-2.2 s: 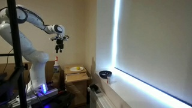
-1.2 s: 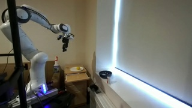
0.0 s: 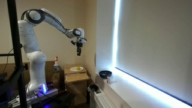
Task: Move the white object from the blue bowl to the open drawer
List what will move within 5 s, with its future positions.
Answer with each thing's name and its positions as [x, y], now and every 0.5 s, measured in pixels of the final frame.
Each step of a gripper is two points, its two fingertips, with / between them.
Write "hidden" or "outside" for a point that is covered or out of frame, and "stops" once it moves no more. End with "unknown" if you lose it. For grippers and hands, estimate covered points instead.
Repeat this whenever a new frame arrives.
gripper: [78, 55]/[79, 56] [83, 57]/[85, 57] [87, 60]/[91, 59] [89, 60]/[93, 60] [96, 62]/[99, 60] [100, 62]/[103, 60] [102, 65]/[103, 63] [102, 67]/[102, 65] [103, 68]/[102, 67] [103, 70]/[102, 68] [103, 71]/[102, 69]

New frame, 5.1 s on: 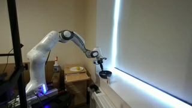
small white object: [104, 75] [104, 75] [104, 75] [104, 75] [104, 75] [104, 75] [104, 75] [105, 73] [100, 69] [94, 65] [87, 65]
gripper: [103, 72]/[102, 70] [104, 72]/[103, 70] [104, 73]/[103, 71] [104, 74]/[103, 72] [103, 75]/[103, 73] [103, 77]/[103, 75] [104, 77]/[104, 76] [105, 75]/[105, 74] [103, 67]/[103, 66] [93, 66]/[92, 64] [91, 66]/[89, 65]

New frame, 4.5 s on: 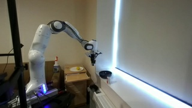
small white object: [93, 64] [86, 65] [78, 64] [74, 64] [73, 67] [73, 70] [72, 72] [71, 74] [70, 75] [71, 77] [71, 78]
gripper: [93, 66]/[92, 64] [90, 66]/[88, 65] [77, 65]/[75, 64] [76, 65]/[74, 64] [75, 69]/[73, 69] [75, 71]/[73, 71] [73, 72]/[71, 72] [73, 74]/[71, 74] [71, 76]/[69, 75] [73, 78]/[71, 78] [73, 78]/[71, 78]

